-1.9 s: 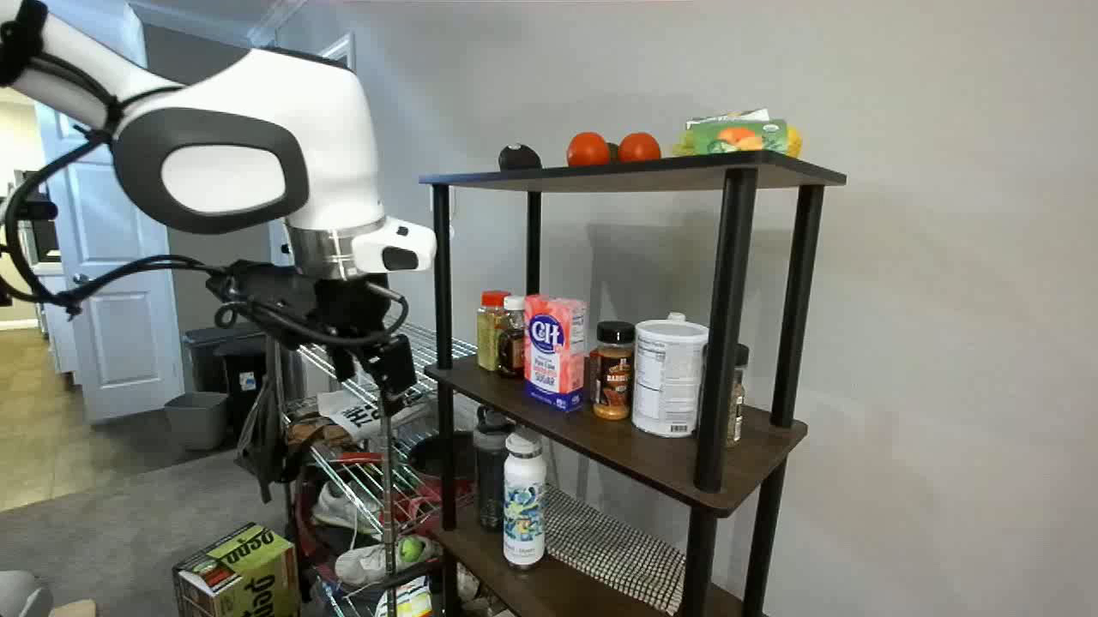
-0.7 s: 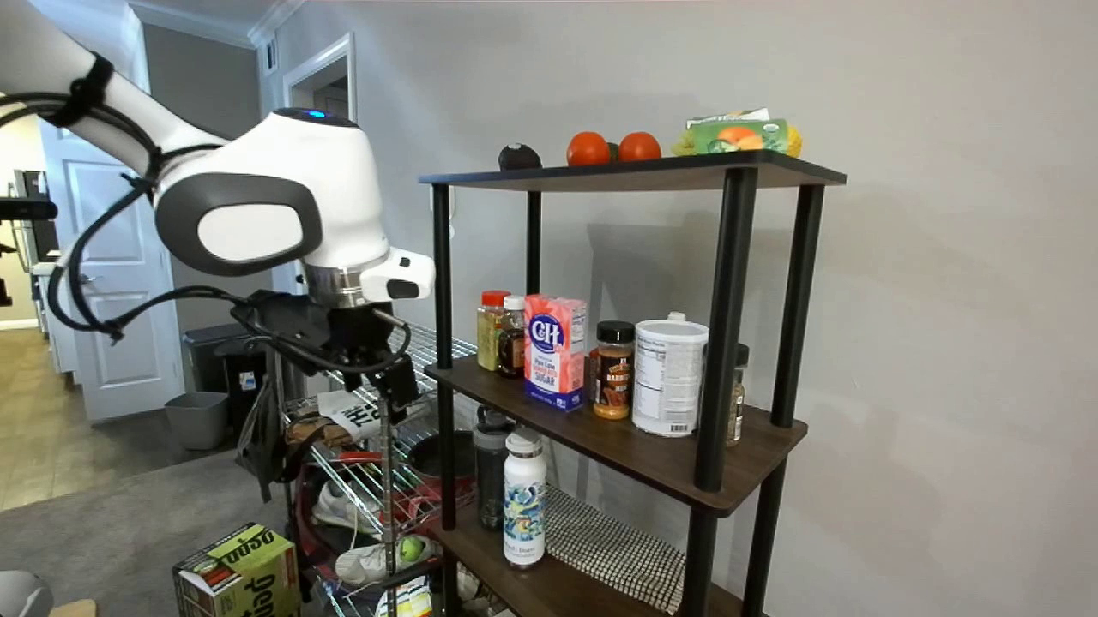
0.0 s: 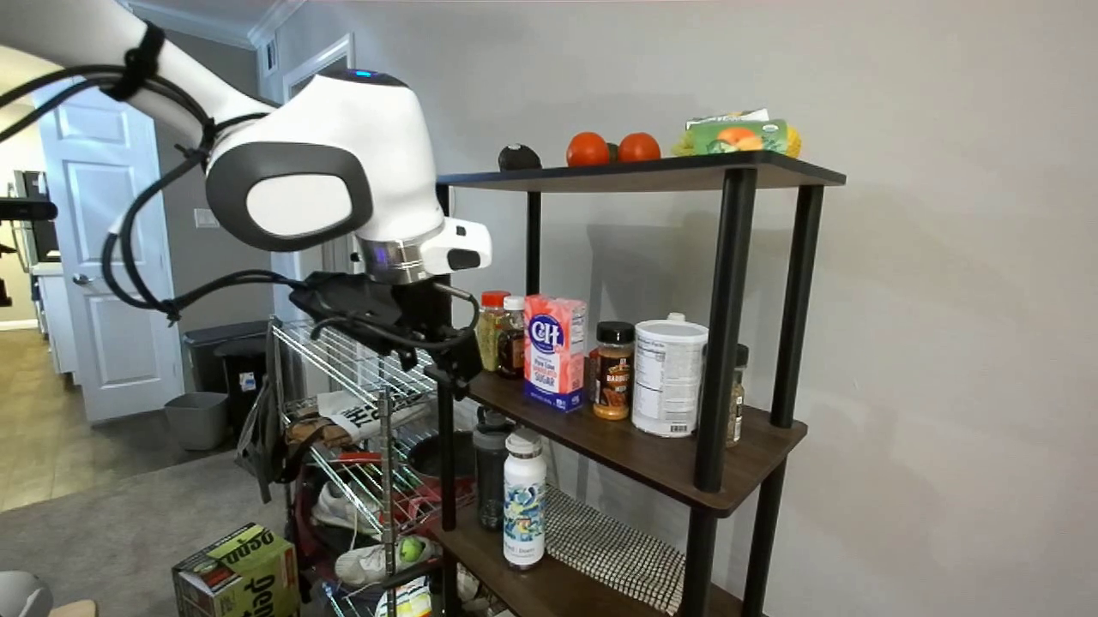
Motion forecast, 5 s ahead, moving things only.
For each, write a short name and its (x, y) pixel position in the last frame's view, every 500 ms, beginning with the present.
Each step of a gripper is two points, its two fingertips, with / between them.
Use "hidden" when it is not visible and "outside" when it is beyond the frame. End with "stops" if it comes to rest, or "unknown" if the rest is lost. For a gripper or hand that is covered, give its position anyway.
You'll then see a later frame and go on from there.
gripper: (458, 397)/(412, 371) (504, 419)/(448, 391) (513, 431)/(454, 401) (514, 422)/(457, 390) (520, 409)/(461, 382) (521, 408)/(462, 382) (520, 407)/(461, 381) (515, 389)/(460, 359) (514, 363)/(459, 334) (515, 351)/(458, 324) (520, 342)/(463, 316)

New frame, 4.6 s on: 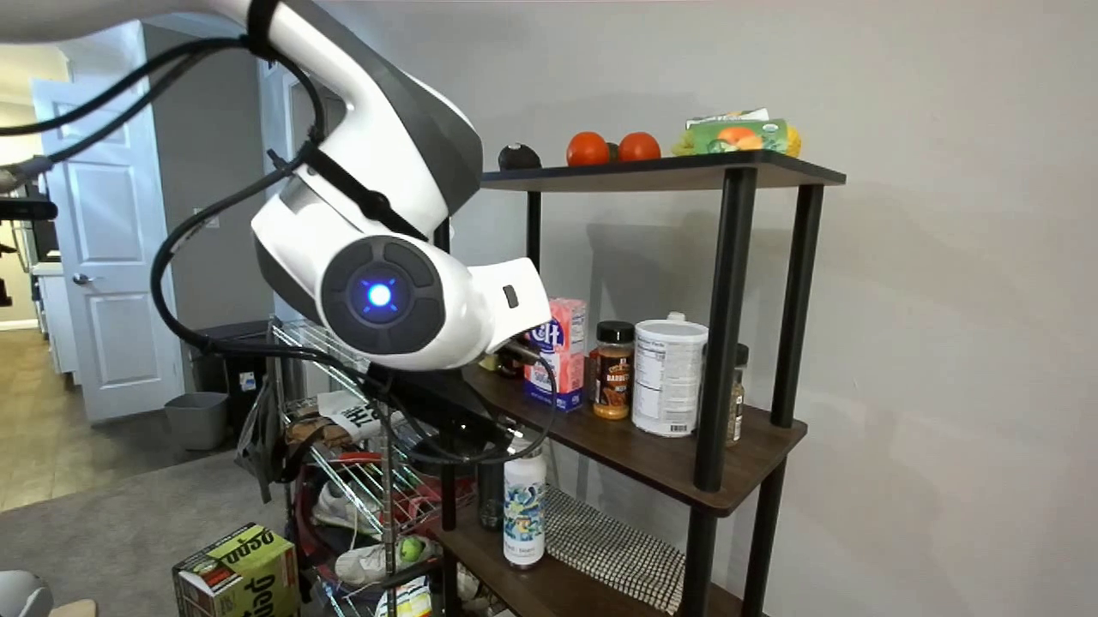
gripper: (515, 350)/(458, 322) (522, 341)/(466, 315) (531, 334)/(473, 312) (528, 322)/(468, 308) (531, 318)/(470, 307) (533, 324)/(473, 313) (551, 337)/(492, 325) (562, 335)/(504, 324) (567, 337)/(510, 327) (576, 336)/(519, 327) (585, 334)/(528, 326)

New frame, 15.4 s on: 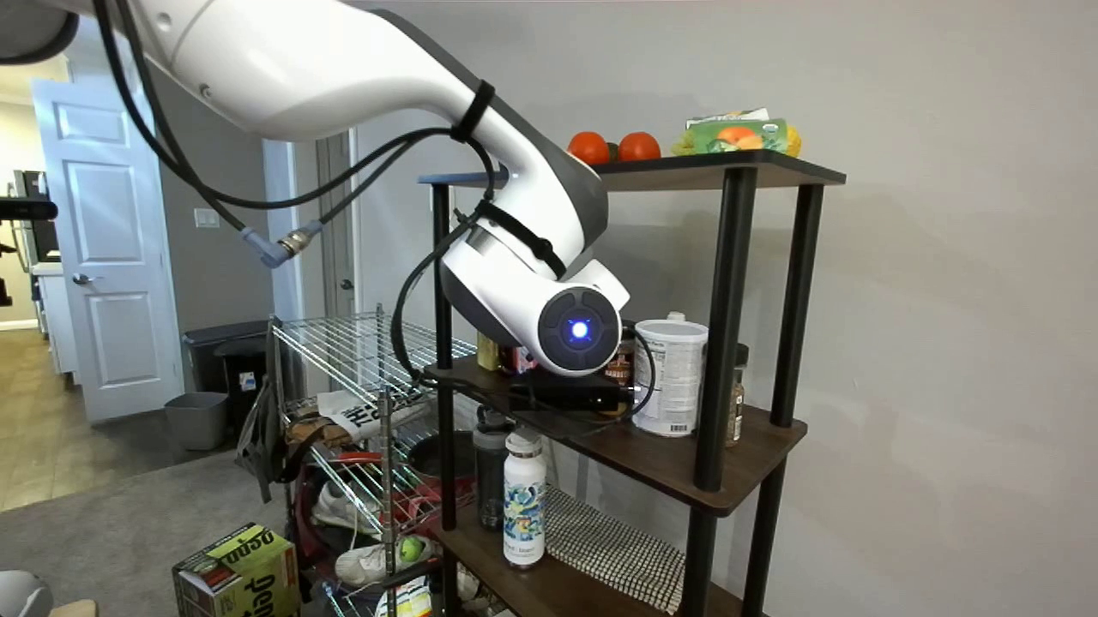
gripper: (573, 331)/(519, 329) (561, 328)/(508, 327) (556, 326)/(504, 325) (545, 325)/(510, 324) (539, 325)/(517, 324) (539, 325)/(517, 325) (545, 327)/(523, 326) (546, 329)/(523, 328) (529, 332)/(505, 331) (522, 338)/(497, 337) (520, 345)/(493, 343)

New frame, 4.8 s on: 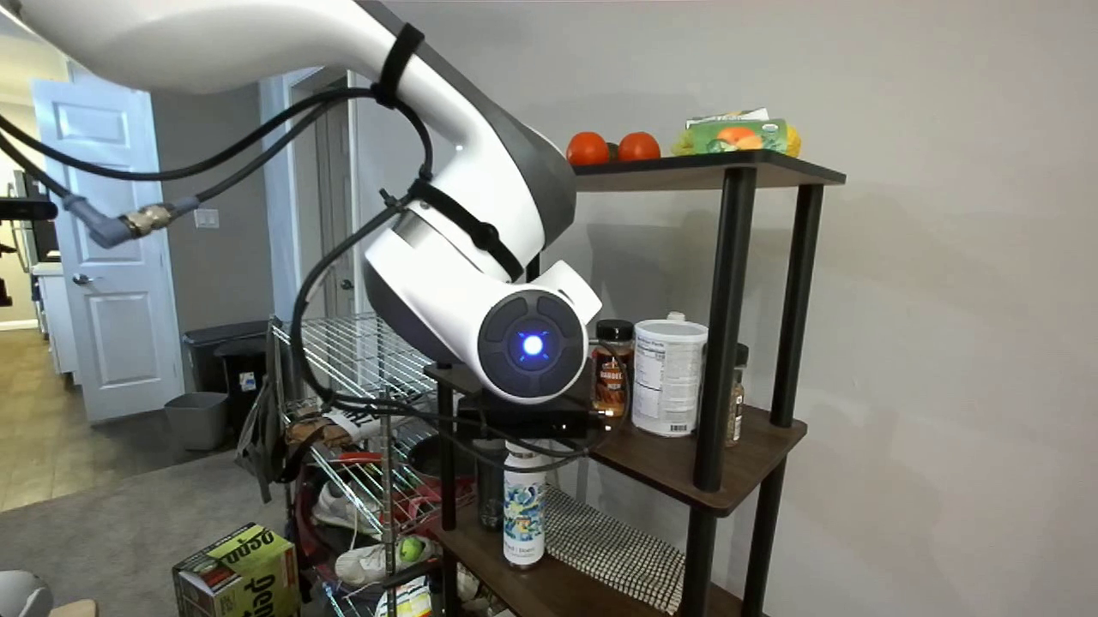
pink and blue sugar carton: hidden hidden hidden hidden hidden hidden hidden hidden (367, 295) (356, 260) (352, 209)
gripper: (521, 342)/(495, 341) (509, 352)/(482, 351) (485, 348)/(456, 347) (462, 337)/(432, 336) (454, 331)/(424, 330) (454, 331)/(424, 330) (454, 336)/(424, 334) (435, 318)/(405, 319) (370, 244)/(337, 248) (347, 205)/(314, 210) (330, 150)/(299, 159)

